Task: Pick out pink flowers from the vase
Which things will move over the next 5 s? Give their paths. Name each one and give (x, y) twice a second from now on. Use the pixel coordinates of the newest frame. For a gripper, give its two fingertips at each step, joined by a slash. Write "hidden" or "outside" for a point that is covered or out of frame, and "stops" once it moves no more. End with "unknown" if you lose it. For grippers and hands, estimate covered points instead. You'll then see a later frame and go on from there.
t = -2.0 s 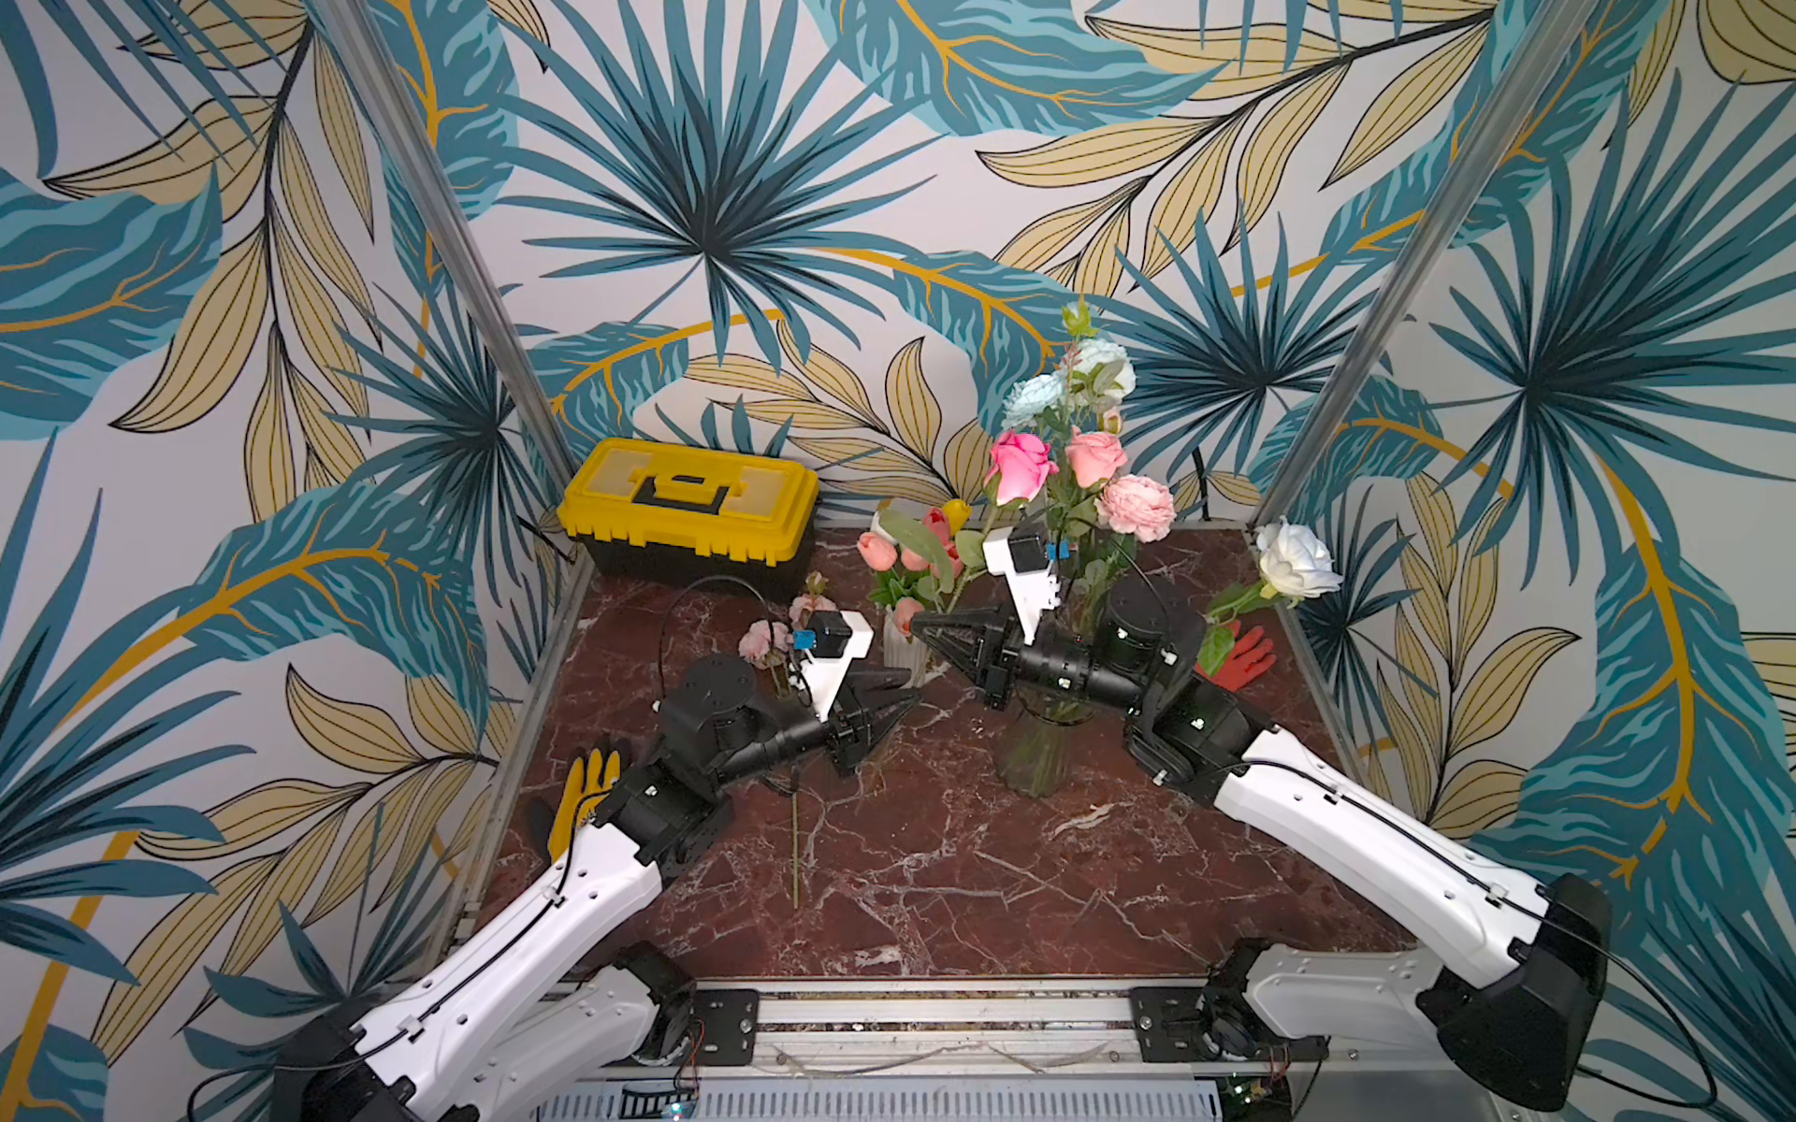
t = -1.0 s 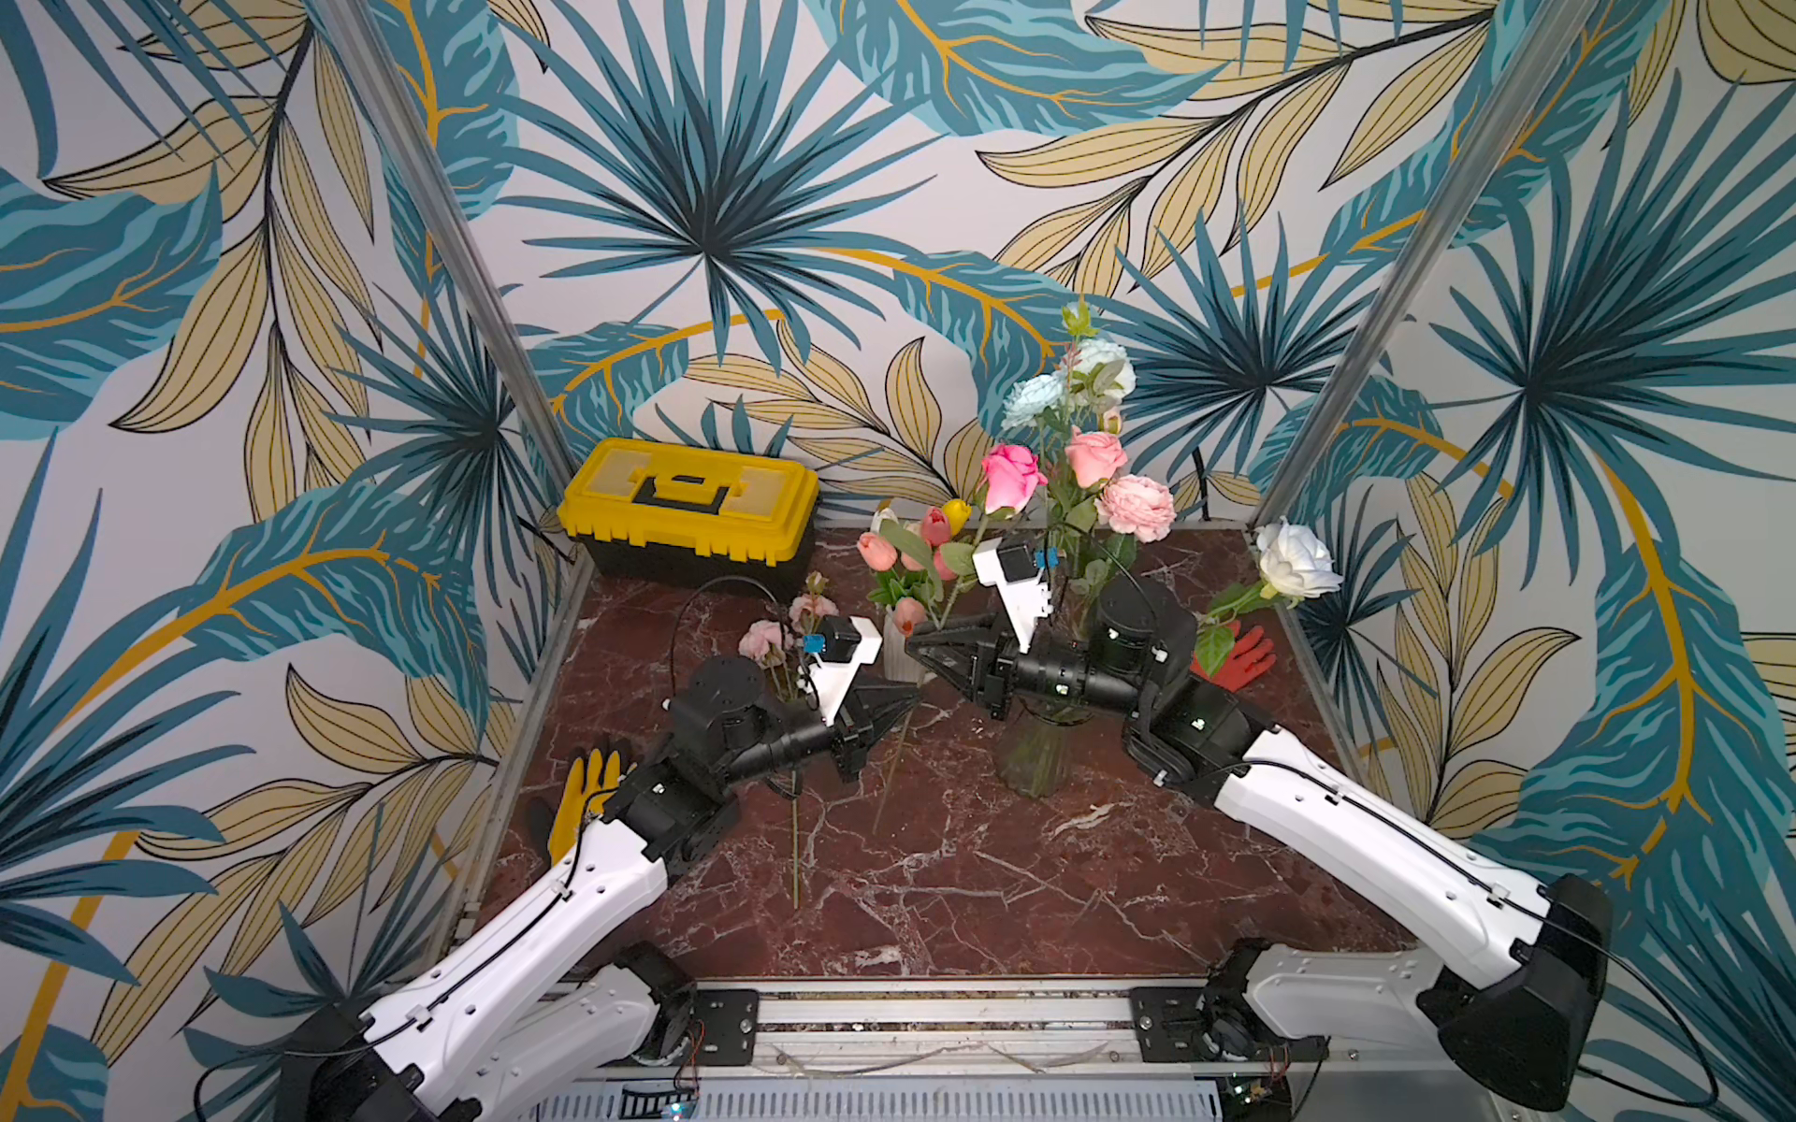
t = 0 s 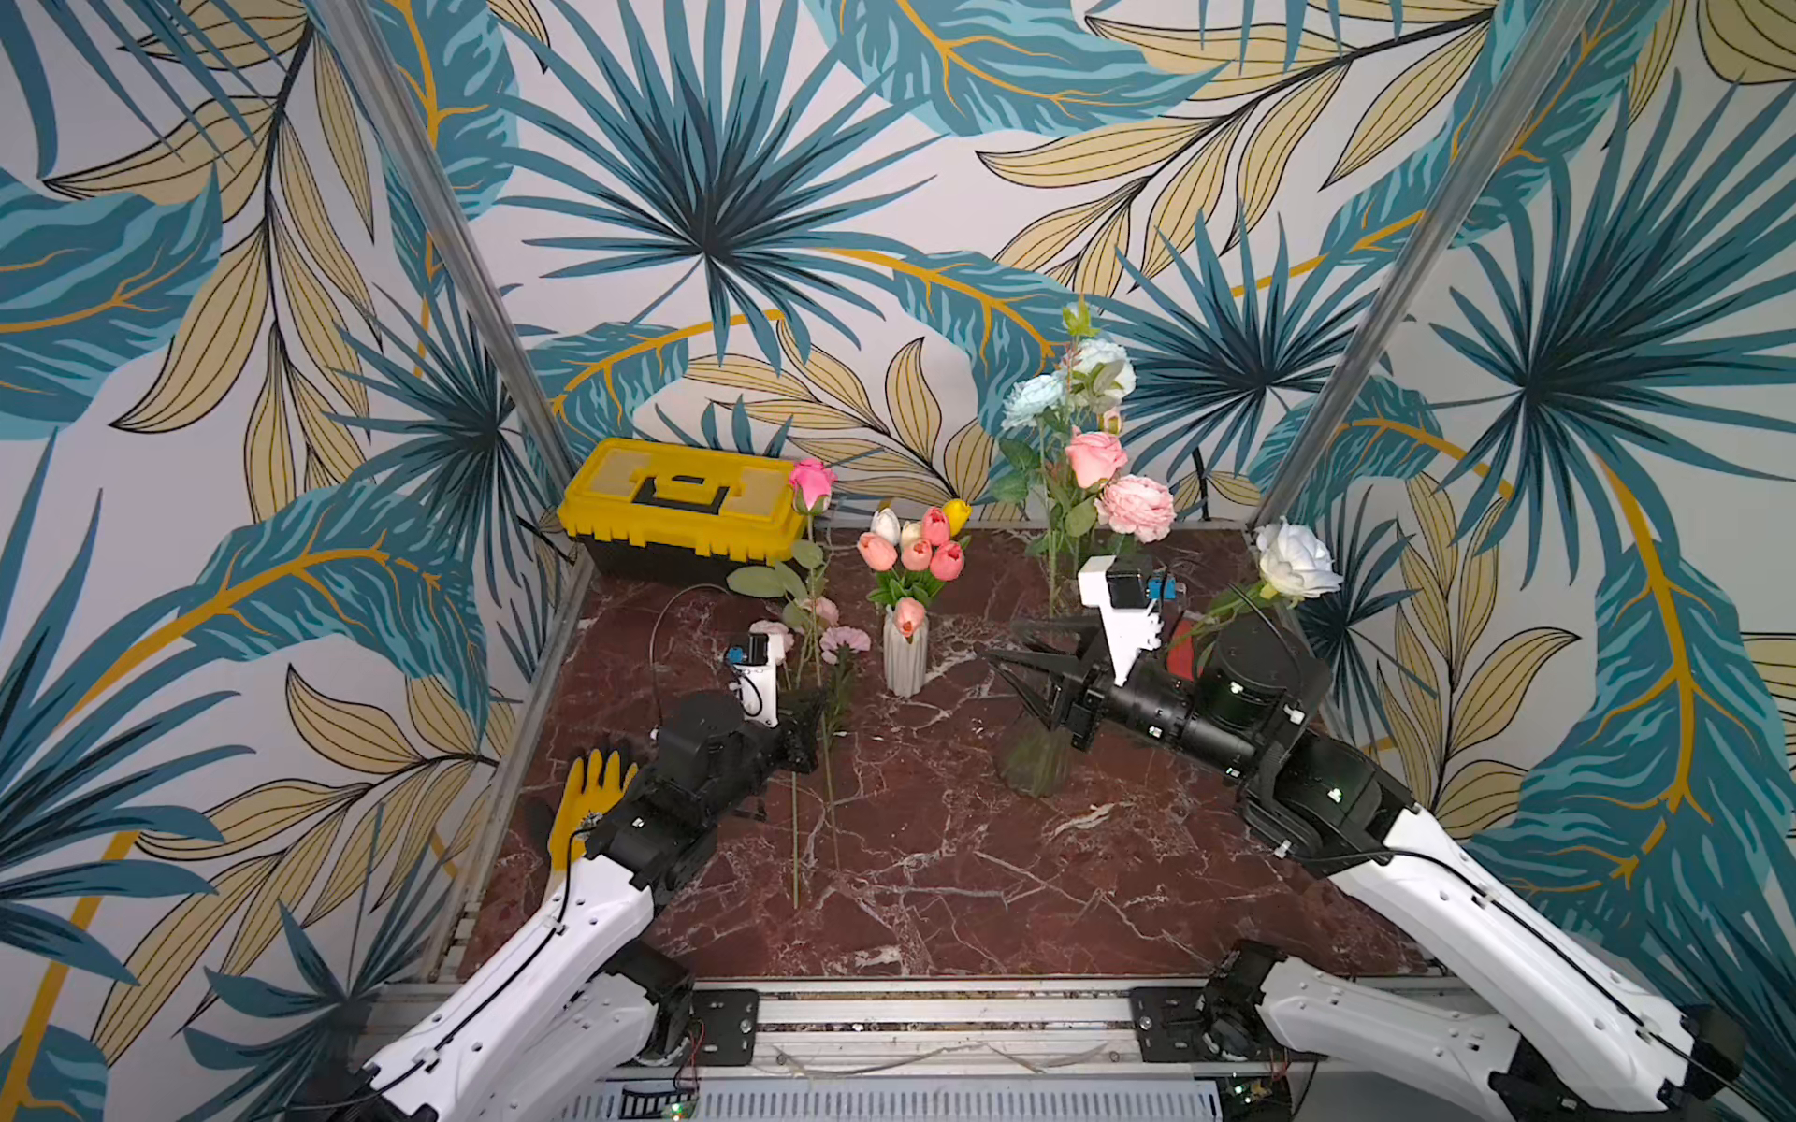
bright pink rose: (805, 617) (804, 663) (801, 696) stops
left gripper: (822, 693)/(822, 704) (812, 710)/(813, 722) (800, 719)/(810, 729) (791, 715)/(813, 723) (807, 720)/(832, 730) stops
right gripper: (985, 642)/(988, 665) (997, 651)/(1002, 675) (1007, 656)/(1013, 682) (1072, 628)/(1070, 653) (1112, 616)/(1107, 642) (1109, 605)/(1104, 630) (1094, 582)/(1098, 599) (1066, 569)/(1086, 574) (1058, 571)/(1082, 574) (1060, 578)/(1079, 581) (1074, 581)/(1084, 584)

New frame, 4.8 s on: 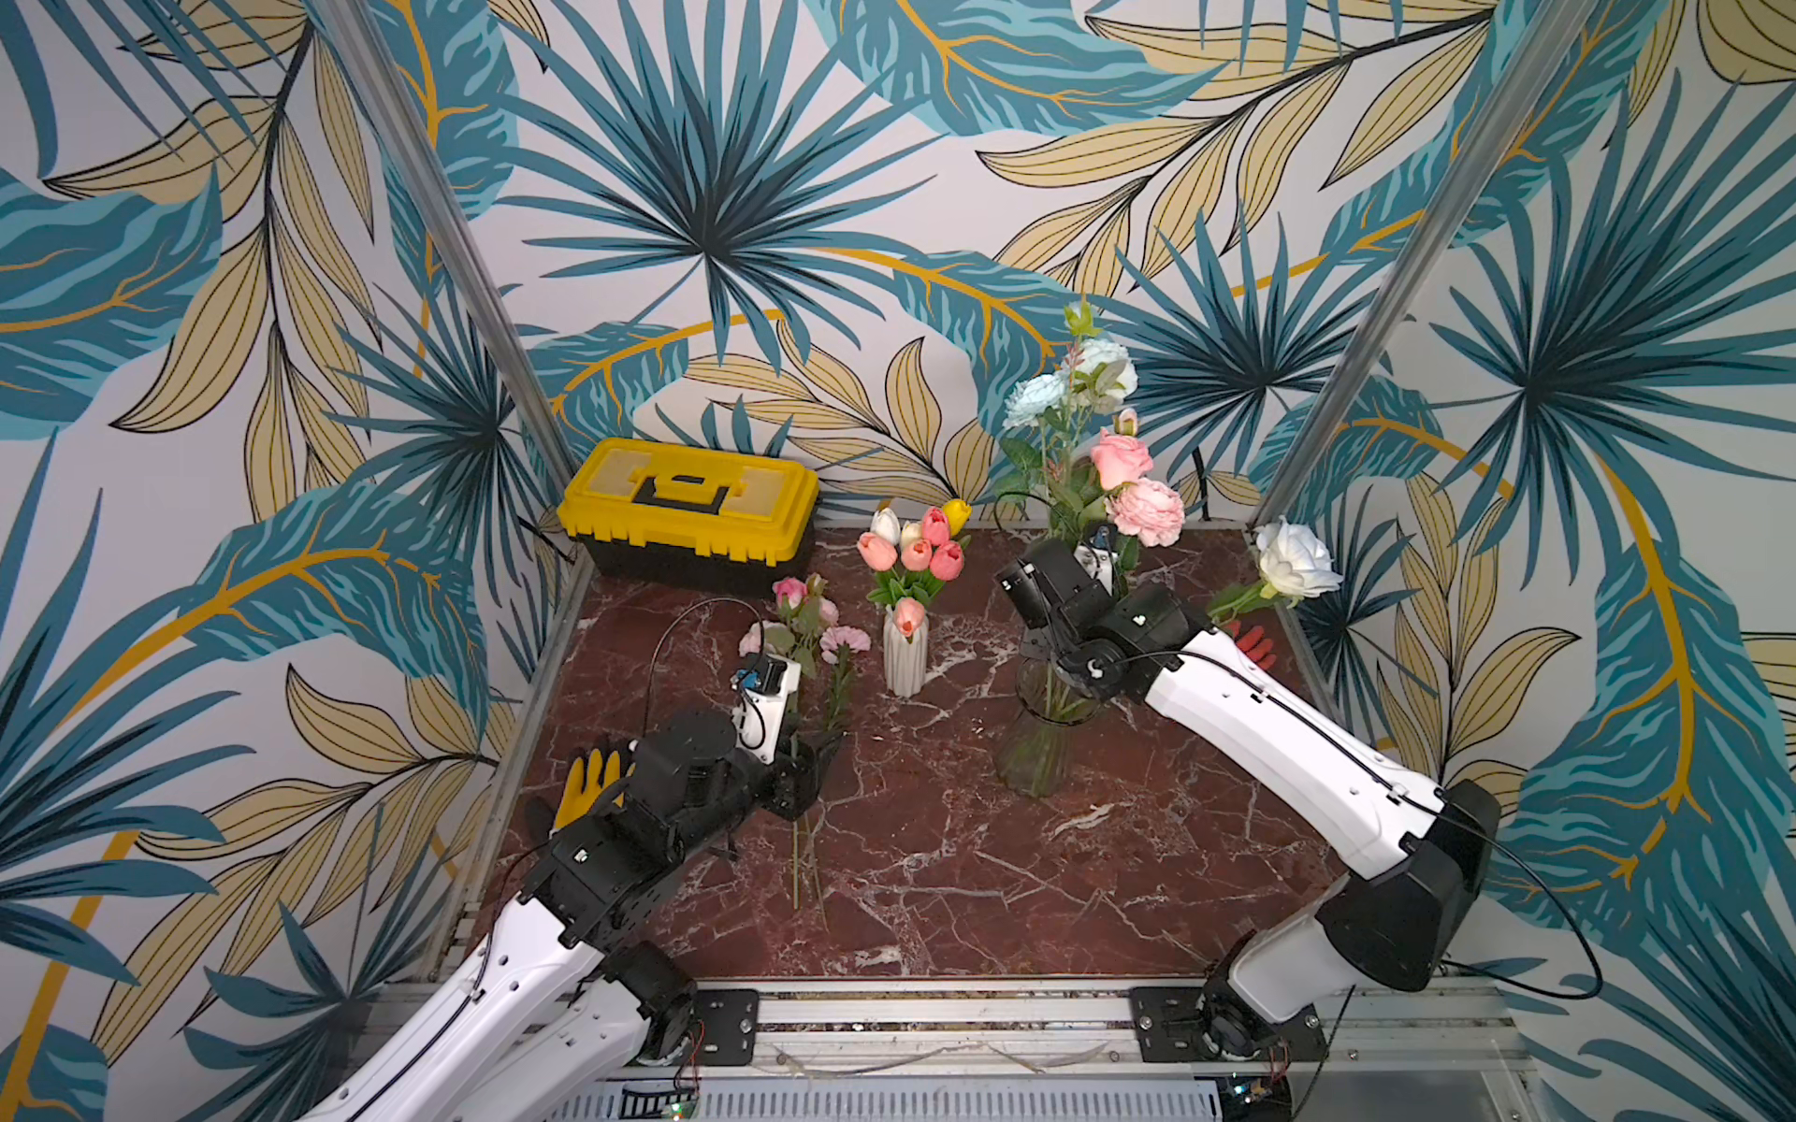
light pink rose: (1089, 561) (1105, 552) (1152, 511) (1172, 465) (1187, 419) (1071, 477) (965, 544) (943, 546) (909, 550) (804, 561) (825, 635)
pink peony sprig: (1117, 569) (1131, 576) (1177, 604) (1185, 615) stops
white rose: (1218, 617) (1213, 612) (1222, 638) (1224, 648) stops
left gripper: (811, 724)/(839, 735) (813, 724)/(841, 735) (819, 729)/(847, 740) (824, 730)/(851, 743) (830, 732)/(855, 746) (876, 708)/(891, 729) (927, 673)/(926, 702) (924, 670)/(919, 693) (912, 673)/(909, 684) (839, 654)/(839, 665) (836, 698)/(839, 710)
right gripper: (1066, 583)/(1078, 586) (1085, 576)/(1094, 582) (1108, 570)/(1112, 578) (1110, 542)/(1112, 551) (1109, 511)/(1109, 520) (1020, 568)/(1020, 577) (933, 631)/(933, 640) (918, 633)/(918, 643) (898, 637)/(898, 648) (930, 615)/(933, 643) (940, 620)/(943, 645)

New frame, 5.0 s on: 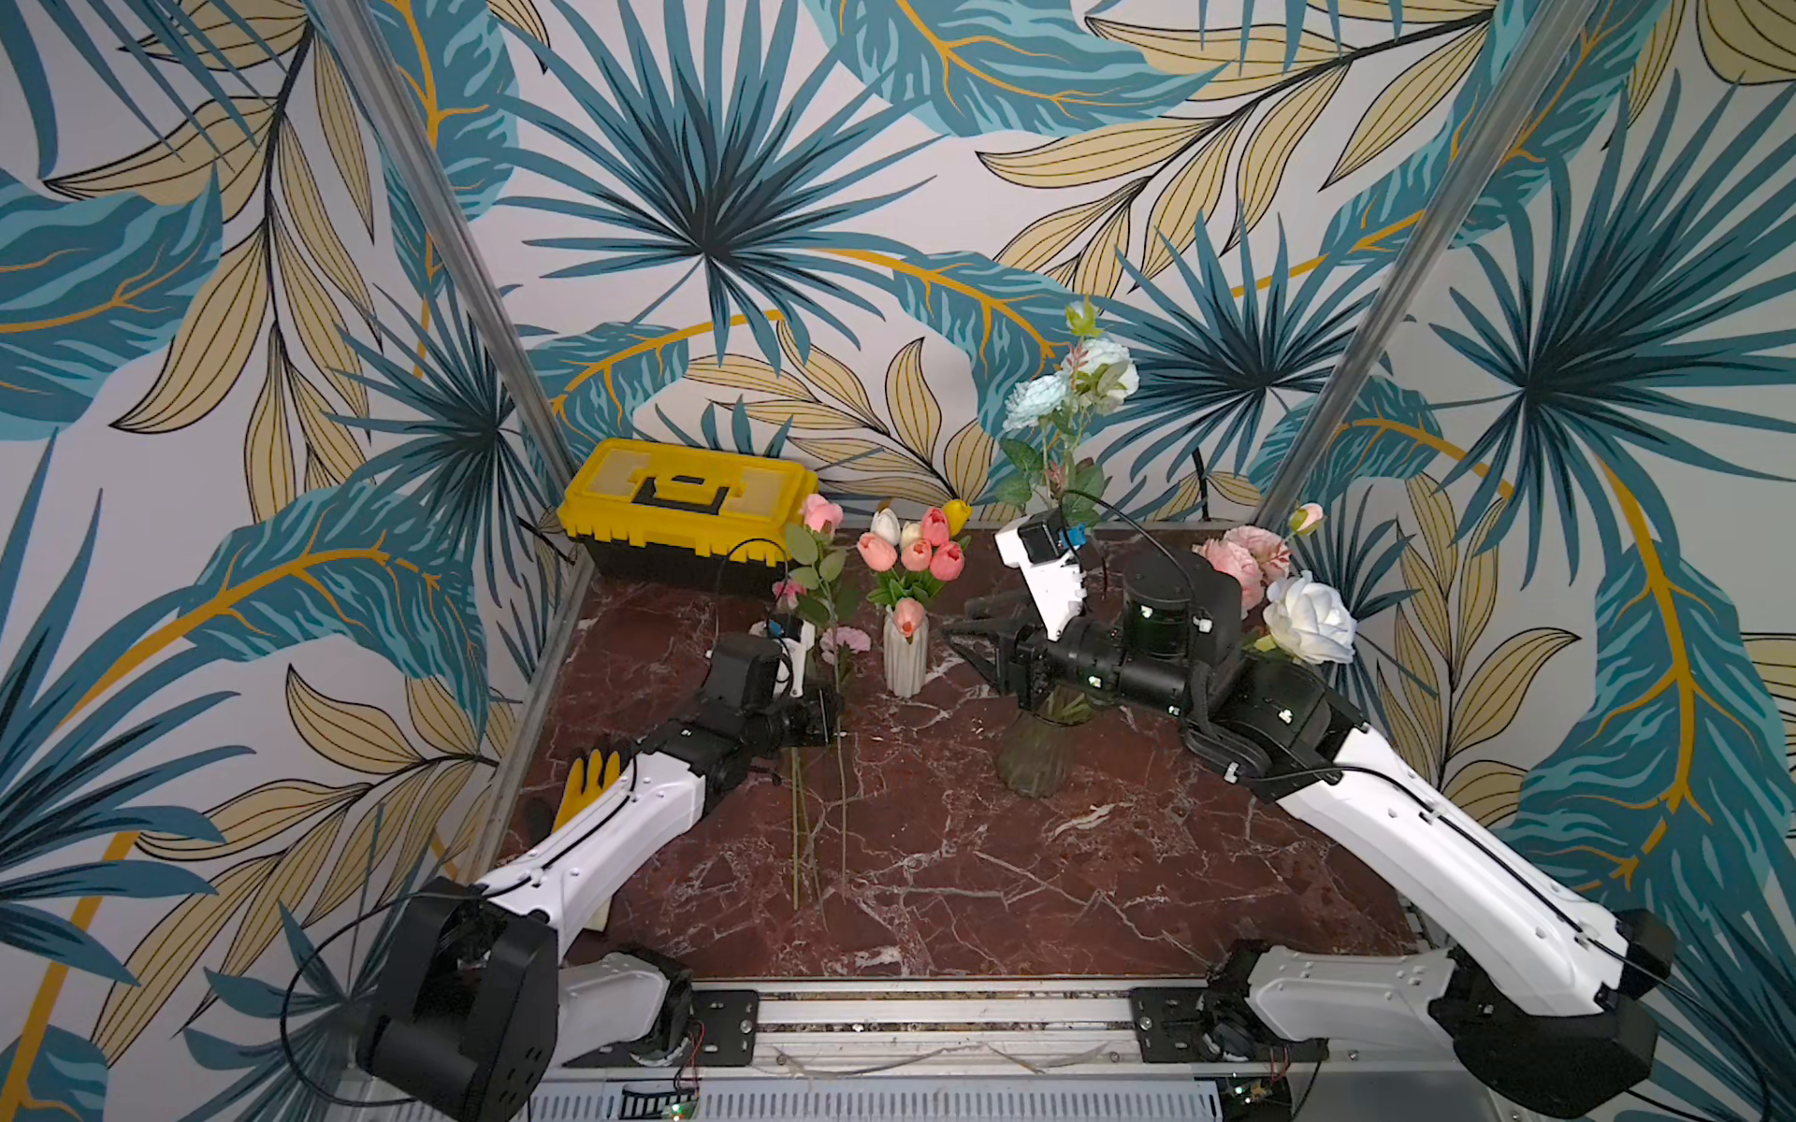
light pink rose: (825, 634) (822, 656) (819, 690) stops
pink peony sprig: (1187, 623) (1187, 623) (1187, 623) (1187, 623) (1187, 623) (1187, 623) (1187, 623) (1184, 619) (1169, 602) (1165, 593) (1169, 576)
left gripper: (836, 698)/(839, 710) (836, 698)/(839, 710) (825, 721)/(834, 729) (814, 712)/(836, 723) (789, 692)/(814, 703) stops
right gripper: (940, 620)/(943, 645) (940, 623)/(943, 648) (937, 628)/(940, 654) (979, 608)/(980, 634) (1064, 578)/(1066, 603) (1058, 640)/(1079, 651) (1075, 664)/(1099, 666) (1098, 669)/(1117, 670) (1104, 661)/(1115, 666) (1104, 656)/(1113, 662) (1108, 646)/(1117, 652)

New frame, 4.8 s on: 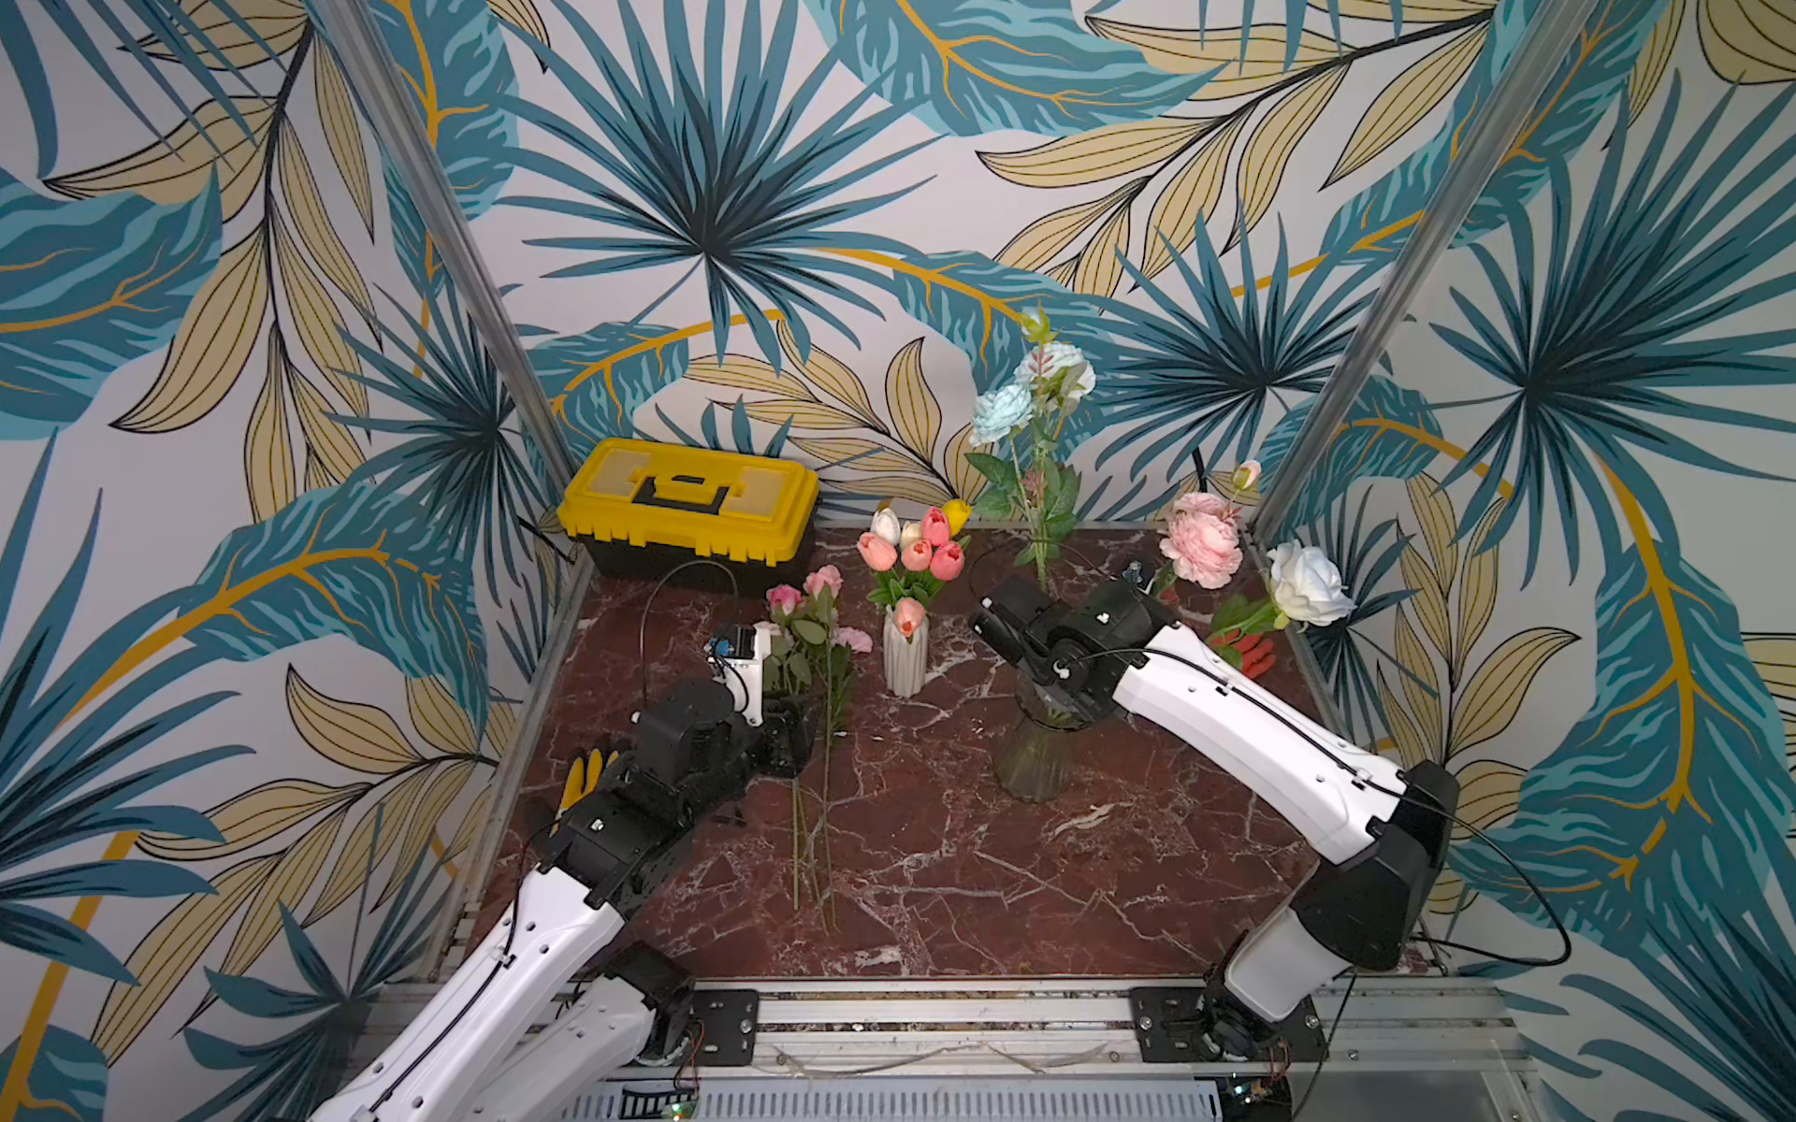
pink peony sprig: (1165, 589) (1177, 551) (1195, 492) (1150, 453) (1061, 435) (954, 488) (940, 496) (923, 494) (836, 544) (802, 577) (777, 613)
white rose: (1224, 634) (1220, 634) (1223, 659) (1226, 678) stops
left gripper: (797, 701)/(822, 712) (797, 701)/(822, 712) (799, 701)/(824, 712) (817, 692)/(839, 705) (846, 676)/(863, 694) (901, 668)/(898, 693) (918, 654)/(912, 679) (912, 656)/(909, 665) (862, 676)/(859, 687) (837, 690)/(835, 701) (816, 705)/(817, 716)
right gripper: (1103, 654)/(1111, 659) (1119, 632)/(1127, 637) (1132, 597)/(1140, 603) (1096, 574)/(1102, 581) (1027, 564)/(1029, 572) (943, 600)/(943, 609) (918, 611)/(918, 620) (915, 609)/(912, 626) (923, 617)/(923, 648) (937, 622)/(939, 651) (946, 627)/(949, 655)

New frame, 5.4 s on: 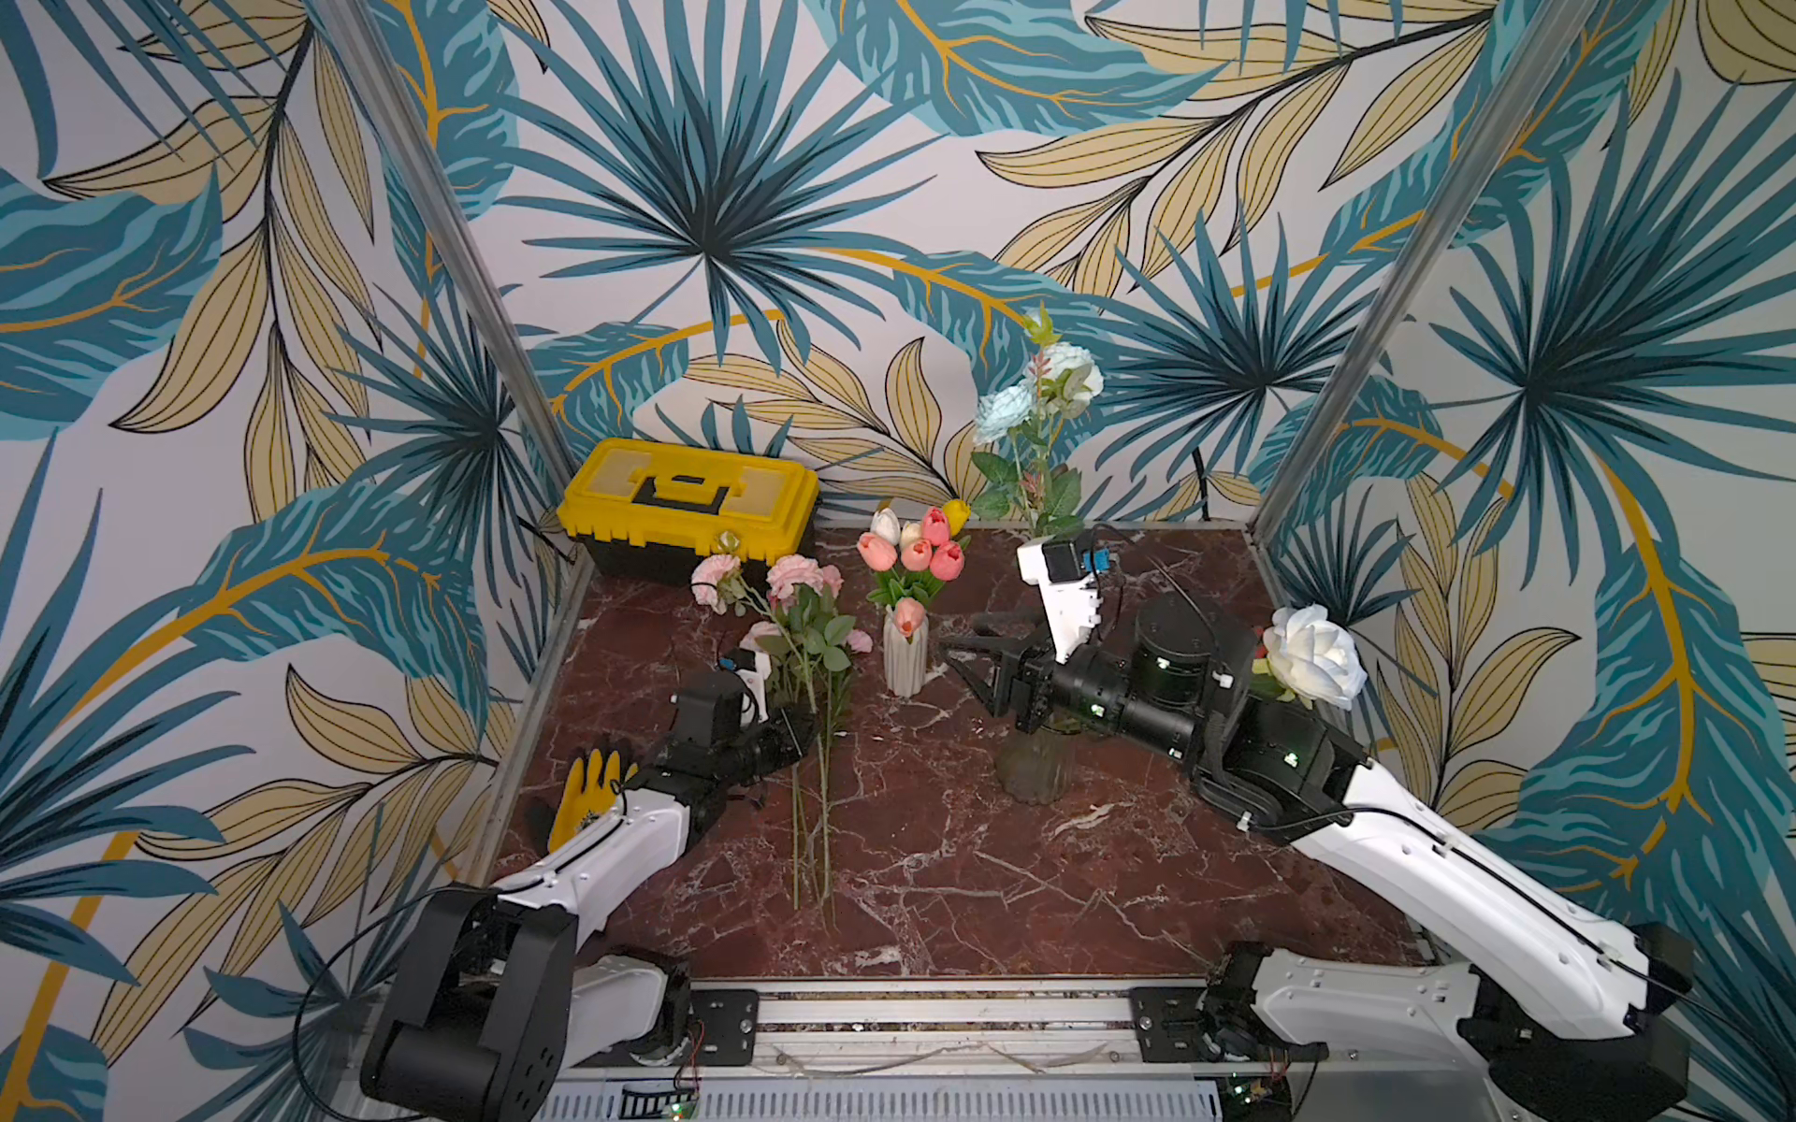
clear glass vase: (1044, 735) (1044, 735) (1044, 735) (1044, 735) (1044, 735) (1047, 730) (1070, 702) (1102, 668) stops
white rose: (1226, 682) (1226, 682) (1226, 682) (1226, 682) (1226, 682) (1227, 680) (1246, 640) (1259, 560) (1247, 524) stops
right gripper: (937, 634)/(940, 662) (939, 639)/(940, 666) (956, 648)/(956, 674) (958, 702)/(966, 729) (949, 768)/(972, 784) (971, 769)/(1004, 772) (1011, 729)/(1046, 733) (1053, 695)/(1085, 700) (1060, 689)/(1090, 687) (1001, 653)/(1024, 641) (950, 610)/(971, 597)

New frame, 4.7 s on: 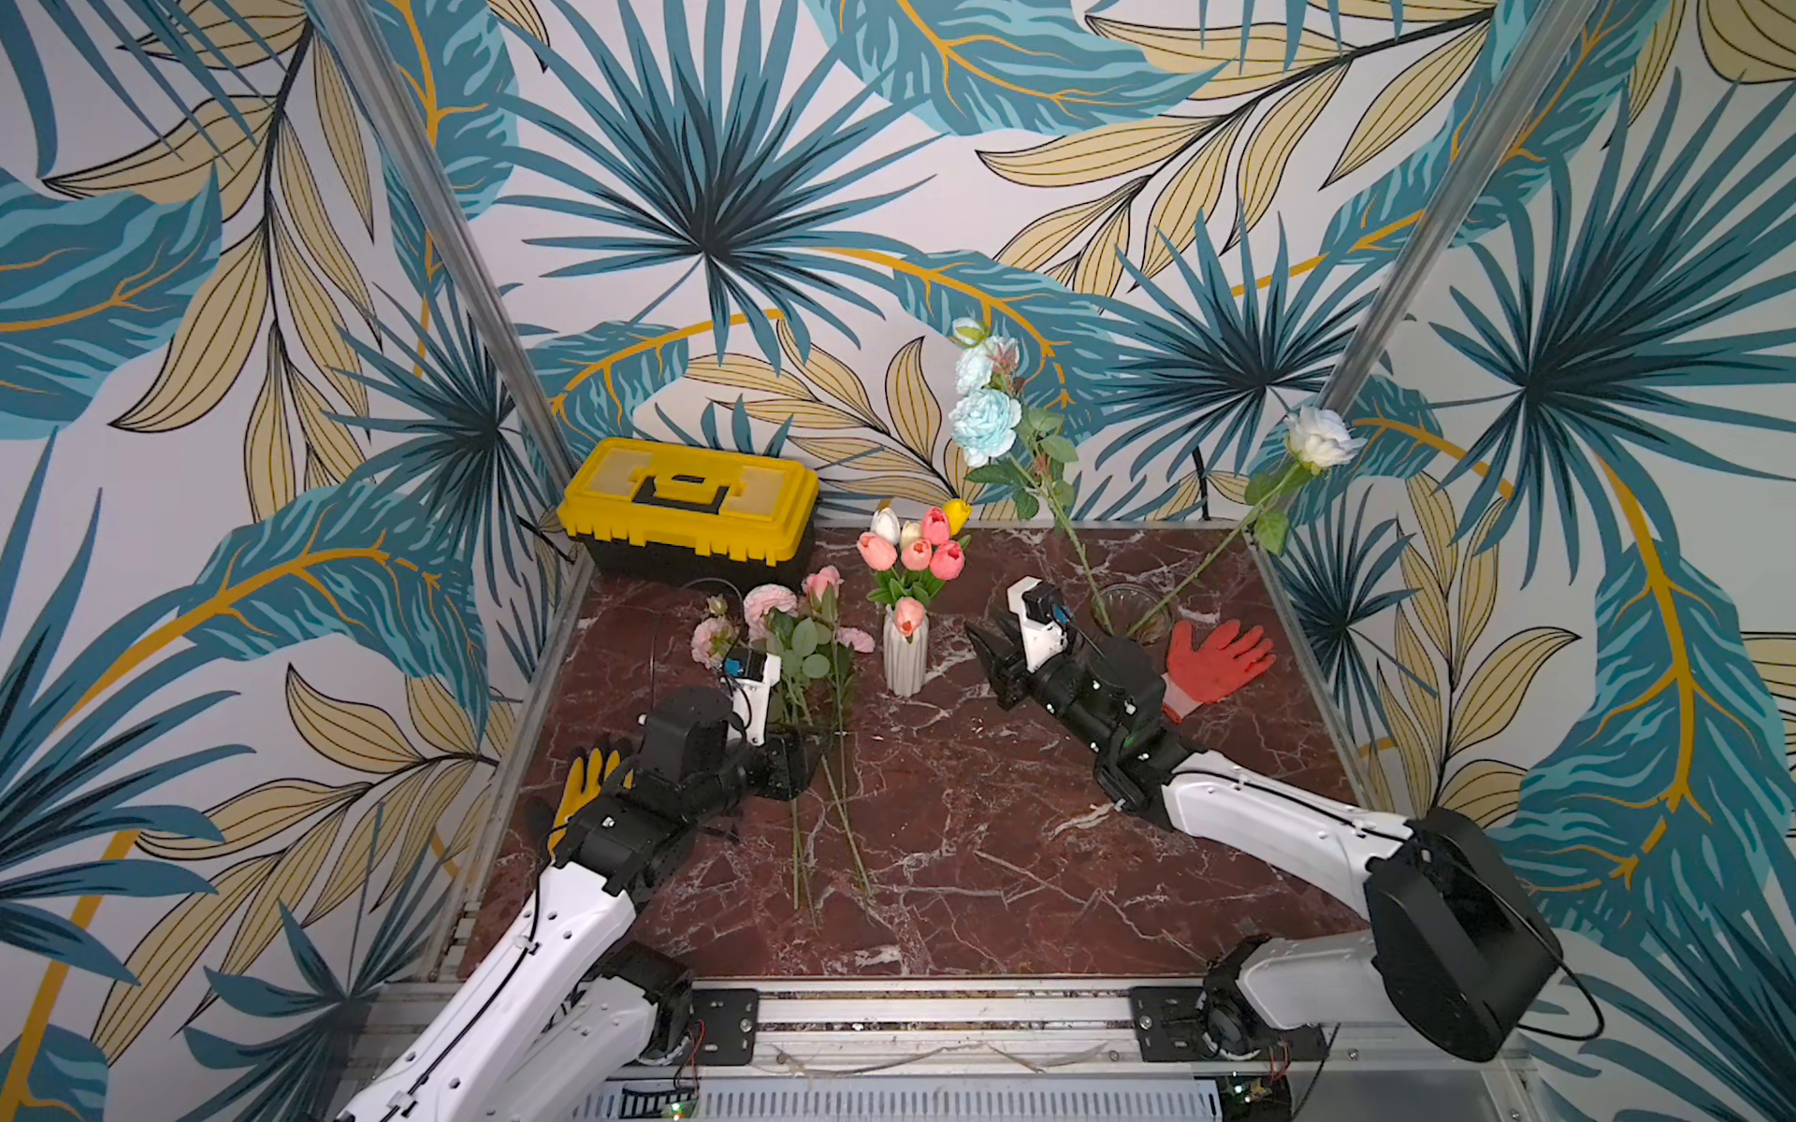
pink tulip: (932, 595) (932, 595) (932, 595) (932, 595) (938, 587) (952, 573) (1002, 545) (1041, 596) (1017, 648) (1004, 662) (996, 670)
left gripper: (794, 729)/(819, 741) (803, 732)/(828, 743) (803, 732)/(828, 743) (803, 732)/(828, 743) (799, 730)/(824, 741) (795, 726)/(820, 737) (804, 714)/(828, 726) (874, 738)/(880, 758) (928, 759)/(920, 781) (944, 758)/(938, 784) (954, 757)/(948, 785)
right gripper: (965, 628)/(985, 614) (940, 597)/(962, 586) (934, 590)/(955, 580) (935, 585)/(946, 580) (947, 577)/(953, 574) (966, 564)/(972, 561) (1016, 533)/(1022, 530) (1055, 582)/(1060, 579) (1026, 631)/(1032, 626) (1011, 645)/(1017, 640) (1002, 654)/(1007, 648)

